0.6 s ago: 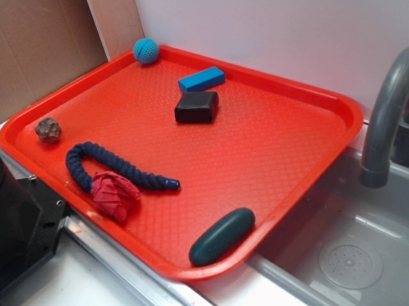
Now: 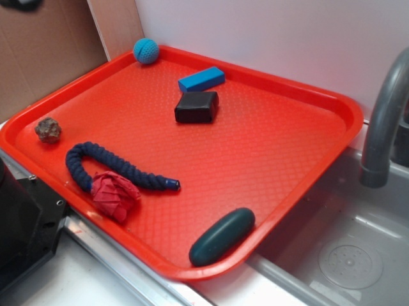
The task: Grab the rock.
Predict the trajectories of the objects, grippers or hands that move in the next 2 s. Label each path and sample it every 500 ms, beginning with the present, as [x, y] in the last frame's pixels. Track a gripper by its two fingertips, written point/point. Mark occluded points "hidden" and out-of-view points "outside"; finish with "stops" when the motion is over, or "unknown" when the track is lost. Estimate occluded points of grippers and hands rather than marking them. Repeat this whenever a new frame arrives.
robot's right gripper: outside/[30, 10] outside/[35, 71] outside/[34, 71] [22, 124]/[65, 121] [41, 135]/[74, 136]

